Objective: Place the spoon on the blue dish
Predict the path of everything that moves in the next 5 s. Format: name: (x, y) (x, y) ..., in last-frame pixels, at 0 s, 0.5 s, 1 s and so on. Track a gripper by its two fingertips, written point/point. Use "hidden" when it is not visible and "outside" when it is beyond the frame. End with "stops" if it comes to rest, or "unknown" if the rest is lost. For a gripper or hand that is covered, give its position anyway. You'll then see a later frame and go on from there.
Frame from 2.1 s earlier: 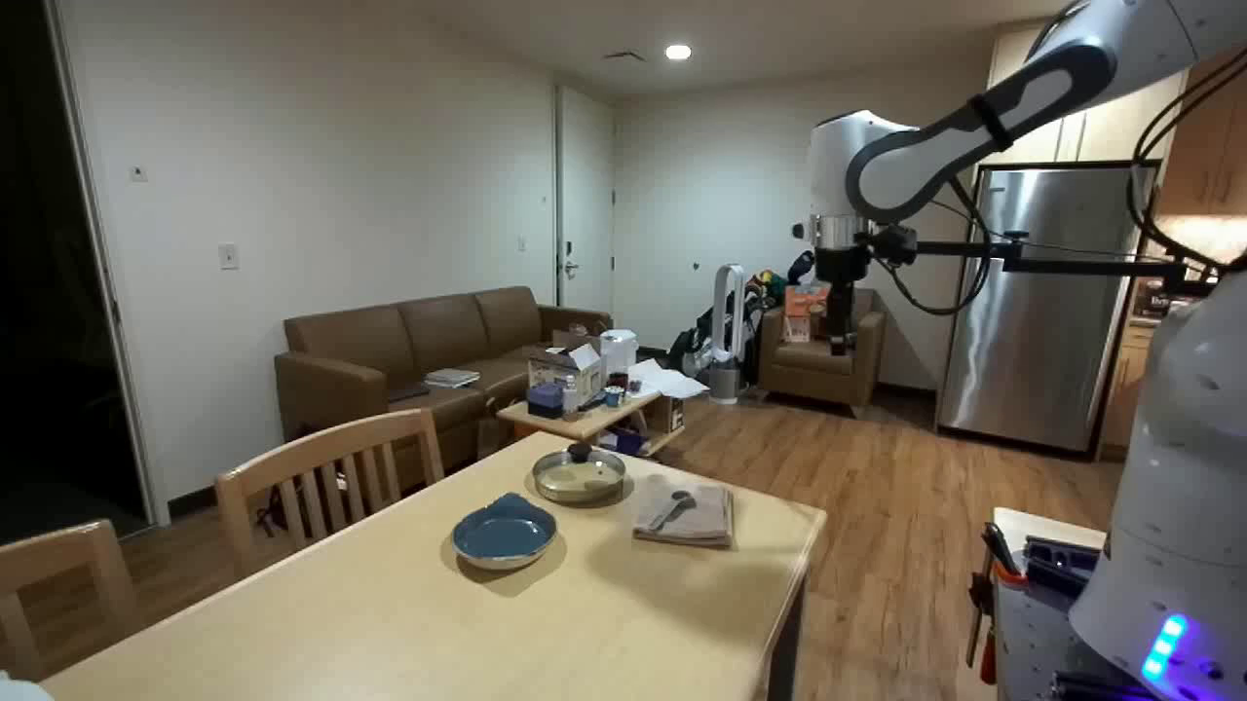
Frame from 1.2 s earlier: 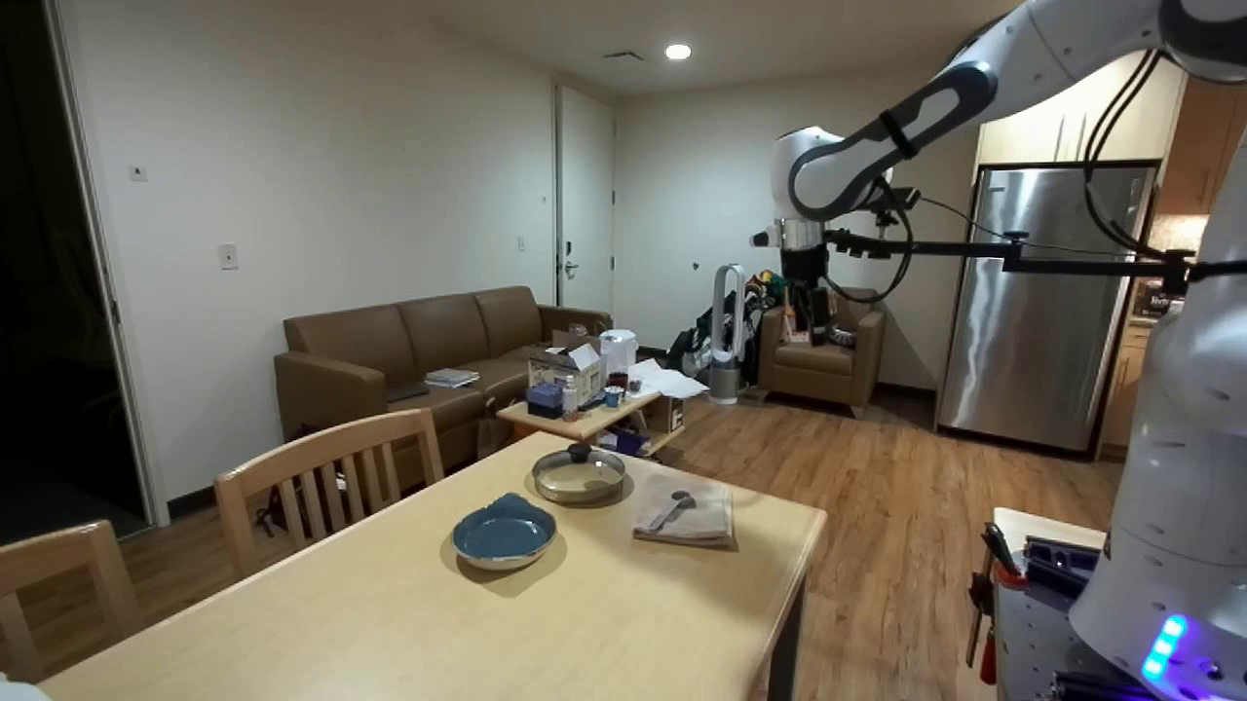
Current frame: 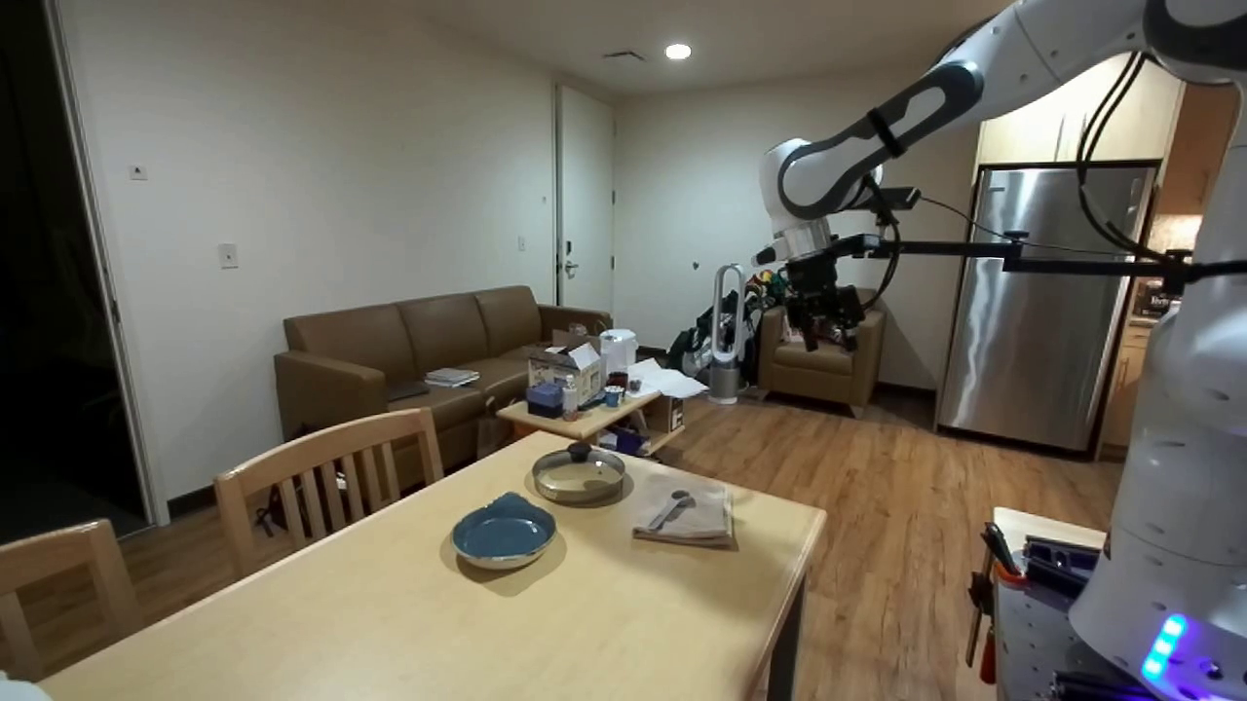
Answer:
gripper: (815, 350)/(851, 351) (734, 387)/(773, 400) (714, 407)/(754, 422) (759, 353)/(801, 362) (763, 351)/(806, 359) (751, 348)/(793, 359) (700, 398)/(741, 409) (684, 443)/(726, 445) (687, 445)/(730, 439) (675, 452)/(717, 450) (652, 505)/(695, 505)

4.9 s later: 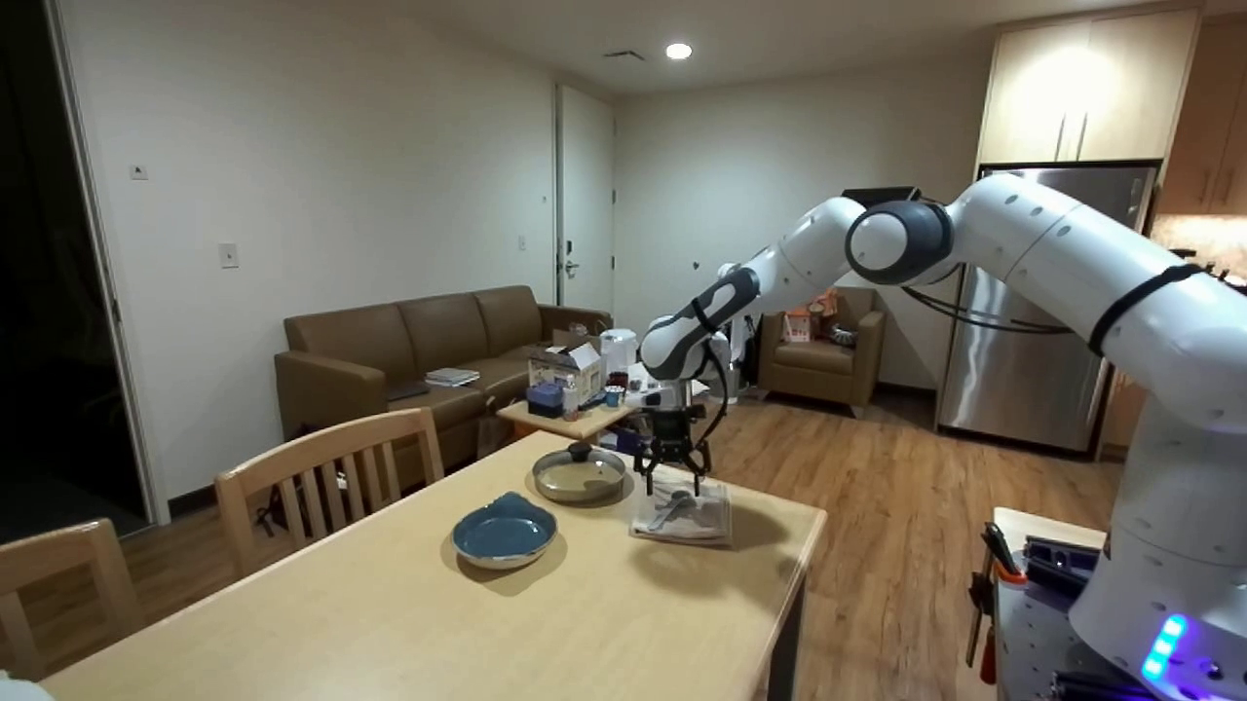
gray plastic spoon: (672, 512) (672, 512) (670, 512) (664, 511) (634, 494) (611, 481) (613, 475) (627, 472) (622, 478) (621, 489) (640, 499)
gripper: (653, 494)/(696, 494) (654, 510)/(693, 510) (663, 511)/(681, 511) (665, 509)/(674, 510) (641, 500)/(651, 501) (594, 473)/(606, 472) (607, 481)/(619, 480) (627, 475)/(638, 472) (625, 480)/(634, 476) (612, 488)/(621, 483) (648, 507)/(654, 500)

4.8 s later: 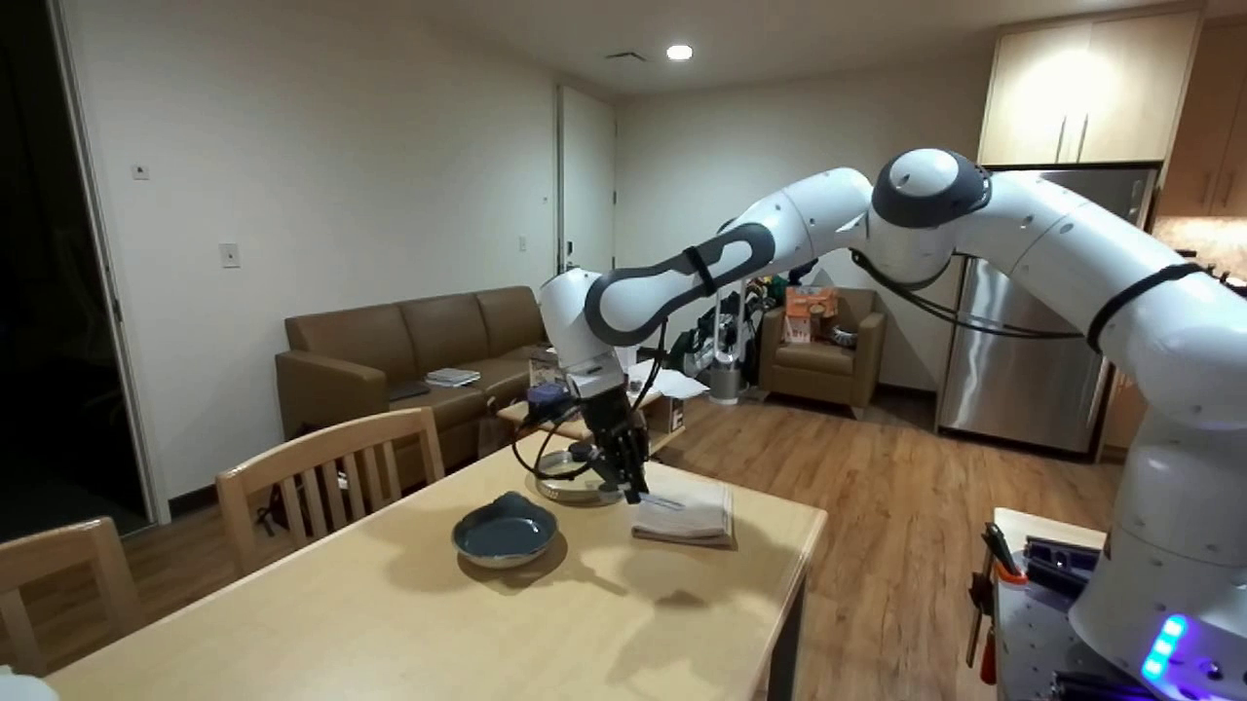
gray plastic spoon: (637, 497) (644, 504) (633, 505) (623, 507) (623, 509) (616, 511) (610, 514) (601, 521) (592, 527) stops
gripper: (636, 502)/(642, 495) (647, 508)/(652, 501) (630, 510)/(636, 504) (624, 512)/(630, 505) (623, 514)/(629, 507) (611, 521)/(618, 516) (610, 519)/(618, 513) (609, 518)/(616, 512) (584, 520)/(590, 513) (584, 538)/(590, 531) (587, 541)/(592, 534)

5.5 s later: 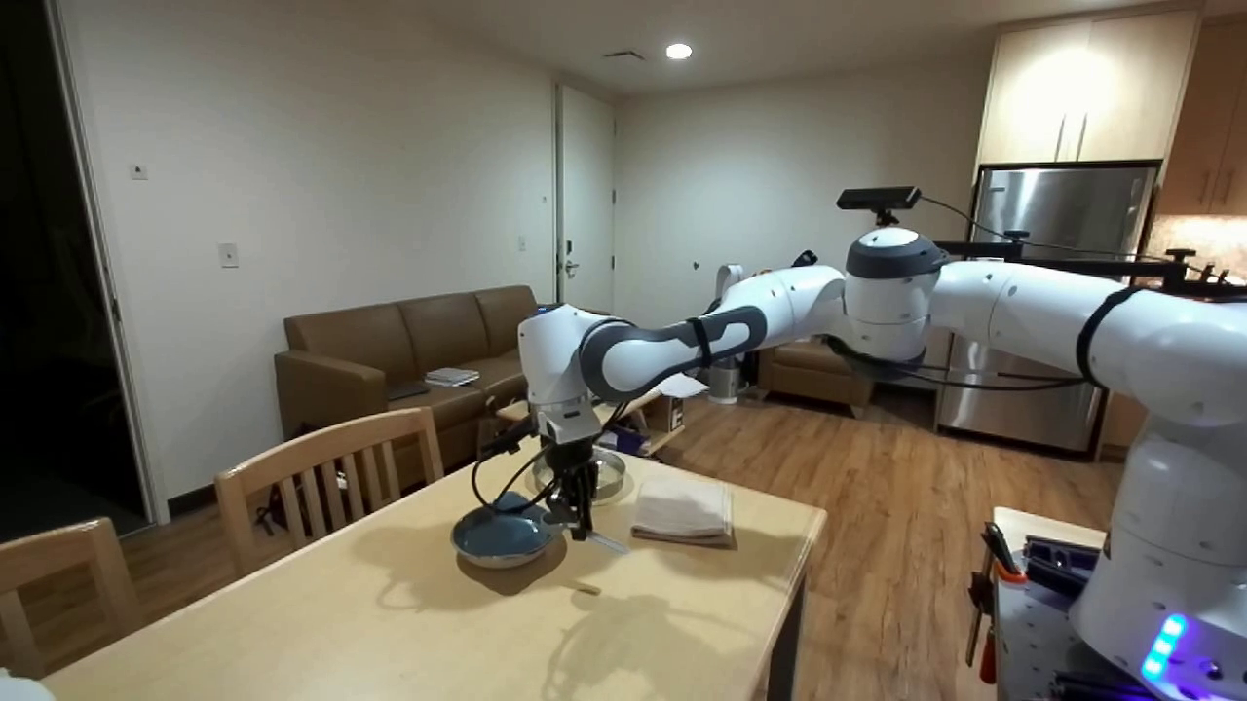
gray plastic spoon: (583, 532) (589, 519) (594, 515) (596, 504) (597, 492) (595, 489) (587, 481) (580, 473) (573, 472) (551, 474) (536, 485)
gripper: (581, 538)/(587, 531) (590, 520)/(595, 514) (594, 519)/(600, 513) (596, 511)/(602, 505) (598, 496)/(605, 492) (596, 496)/(603, 491) (579, 482)/(586, 477) (579, 478)/(587, 473) (572, 481)/(582, 478) (552, 480)/(565, 479) (514, 480)/(527, 481)

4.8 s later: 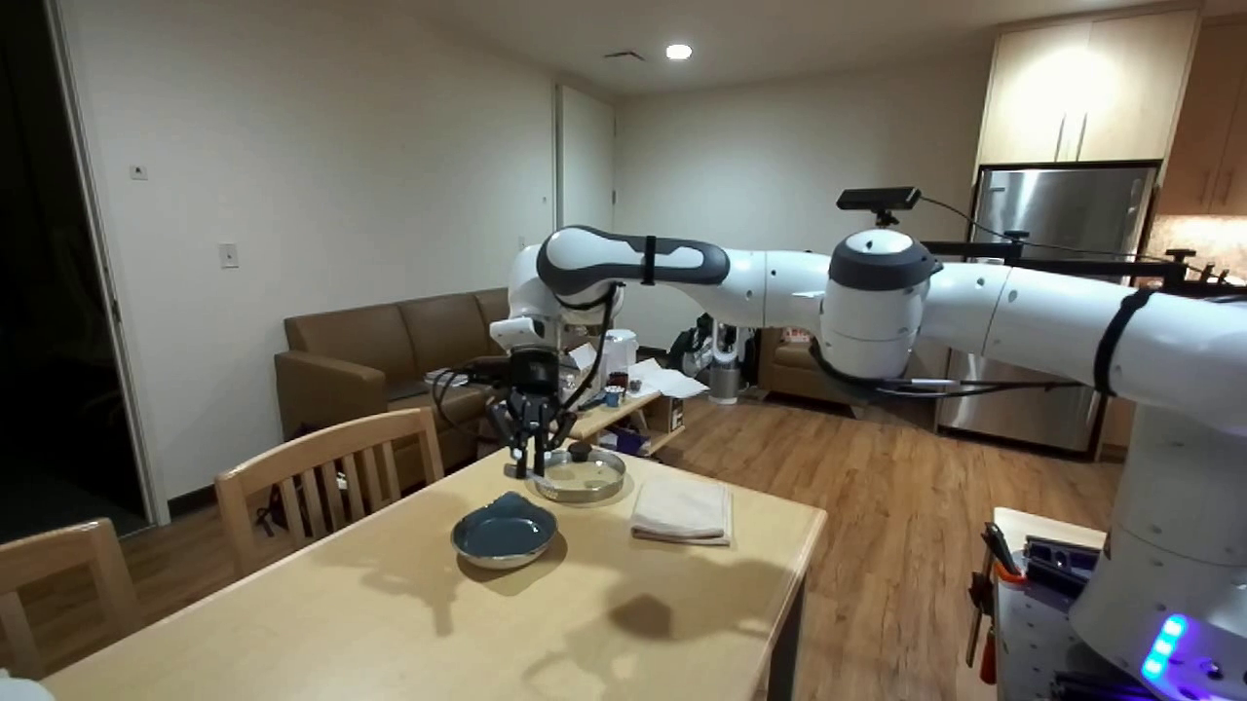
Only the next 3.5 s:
gray plastic spoon: (530, 475) (546, 501) (562, 527) (578, 552) (592, 557) stops
gripper: (524, 479)/(538, 480) (535, 479)/(548, 480) (545, 478)/(557, 479) (555, 474)/(585, 476) (548, 469)/(598, 472) (517, 460)/(567, 461) (487, 446)/(536, 444) (485, 458)/(537, 460)

